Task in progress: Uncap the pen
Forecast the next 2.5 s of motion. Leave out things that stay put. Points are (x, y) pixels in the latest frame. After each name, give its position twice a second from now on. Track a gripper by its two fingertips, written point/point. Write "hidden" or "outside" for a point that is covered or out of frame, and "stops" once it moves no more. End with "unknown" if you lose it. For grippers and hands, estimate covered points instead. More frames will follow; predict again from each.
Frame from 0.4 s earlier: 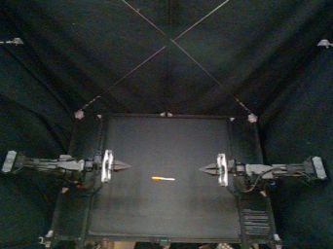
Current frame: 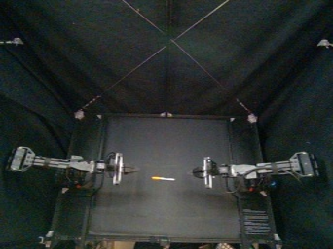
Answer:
robot's left gripper: (137, 171)/(137, 171) (145, 169)/(143, 181) (147, 170)/(146, 182) (152, 170)/(151, 183) (155, 169)/(154, 181) (155, 169)/(155, 179)
robot's right gripper: (193, 177)/(193, 177) (181, 185)/(181, 174) (177, 187)/(177, 176) (176, 184)/(176, 179) (175, 180)/(175, 175) (174, 180)/(174, 175)

